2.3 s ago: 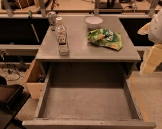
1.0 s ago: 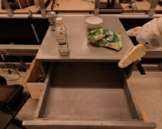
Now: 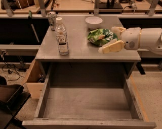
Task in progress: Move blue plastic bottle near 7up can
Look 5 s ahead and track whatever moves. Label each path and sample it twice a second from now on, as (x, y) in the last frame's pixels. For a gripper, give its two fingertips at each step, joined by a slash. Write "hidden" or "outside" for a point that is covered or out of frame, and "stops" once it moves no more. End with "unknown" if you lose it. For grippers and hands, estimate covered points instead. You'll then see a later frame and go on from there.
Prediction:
clear plastic bottle with white cap: (62, 37) (62, 37) (62, 37) (62, 37) (62, 37) (62, 37) (61, 38) (59, 39) (58, 39) (57, 37) (59, 28)
robot gripper: (100, 51)/(113, 29) (96, 50)/(109, 28) (88, 47)/(100, 25) (77, 42)/(89, 19) (68, 42)/(78, 20) (61, 45)/(70, 24) (56, 43)/(64, 27) (53, 40)/(58, 30) (51, 39)/(56, 30) (50, 37)/(55, 28) (51, 27)/(56, 19)

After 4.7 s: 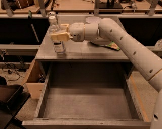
clear plastic bottle with white cap: (57, 36) (60, 24) (64, 14) (69, 5) (70, 3) (70, 3) (70, 3) (70, 6) (70, 9) (70, 12) (69, 14)
robot gripper: (50, 36)/(54, 27) (52, 22)/(57, 14) (56, 12)/(61, 7) (62, 3)/(67, 2) (64, 0)/(69, 0) (64, 0)/(70, 0) (64, 0)/(70, 0) (64, 2)/(70, 1) (64, 5)/(70, 3) (63, 8)/(70, 6) (63, 11)/(69, 7)

